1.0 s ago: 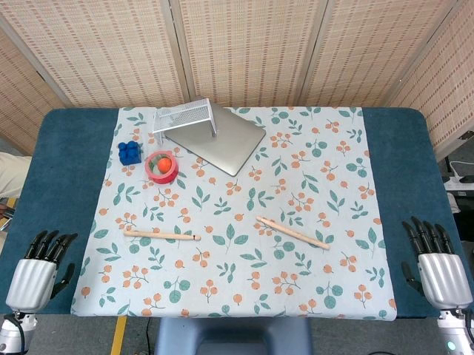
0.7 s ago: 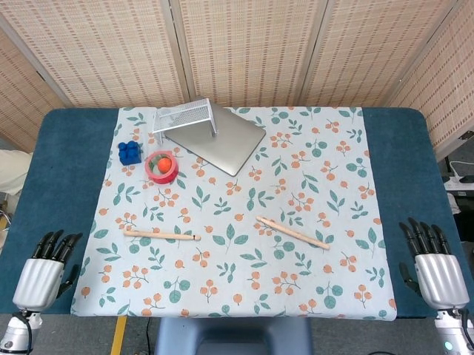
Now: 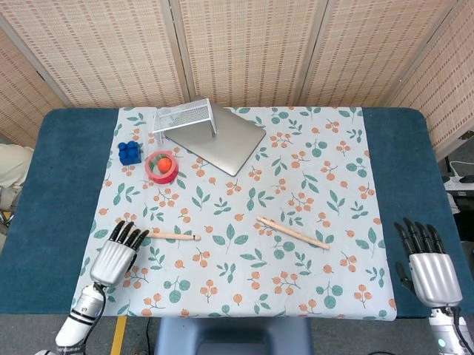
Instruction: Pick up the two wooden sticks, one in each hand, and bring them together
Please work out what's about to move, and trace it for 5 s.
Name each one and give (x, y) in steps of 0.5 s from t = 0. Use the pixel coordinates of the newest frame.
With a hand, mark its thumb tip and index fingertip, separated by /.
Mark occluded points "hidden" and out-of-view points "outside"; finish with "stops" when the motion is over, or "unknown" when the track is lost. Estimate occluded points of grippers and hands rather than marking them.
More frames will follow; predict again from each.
wooden stick with dark ring: (162, 235) (162, 235) (159, 236) (160, 236) (162, 234) (160, 237) (157, 237) (155, 236) (154, 236) (148, 232) (140, 220)
plain wooden stick: (293, 233) (293, 233) (293, 233) (293, 233) (293, 233) (293, 234) (294, 245) (294, 252) (293, 252) (286, 251) (276, 240)
left robot hand: (136, 255)/(148, 231) (143, 250)/(150, 230) (143, 246)/(148, 229) (143, 245)/(149, 229) (142, 243)/(148, 227) (138, 246)/(144, 229) (137, 245)/(142, 229) (135, 244)/(141, 228) (134, 243)/(139, 228) (130, 237)/(134, 224) (125, 228)/(128, 216)
right robot hand: (398, 263)/(396, 223) (396, 263)/(394, 223) (396, 263)/(394, 223) (393, 262)/(391, 223) (372, 259)/(366, 222) (322, 254)/(311, 222) (310, 252)/(303, 229) (304, 252)/(300, 234) (301, 254)/(298, 237) (297, 253)/(292, 237) (287, 245)/(286, 230)

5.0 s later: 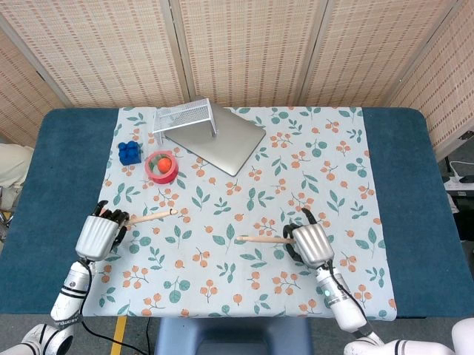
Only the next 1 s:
wooden stick with dark ring: (140, 220) (169, 219) (187, 224)
plain wooden stick: (276, 240) (241, 239) (229, 234)
left robot hand: (125, 228)/(127, 216) (151, 226)/(156, 213) (167, 229)/(171, 217)
right robot hand: (287, 245)/(286, 229) (253, 243)/(250, 227) (243, 238)/(240, 222)

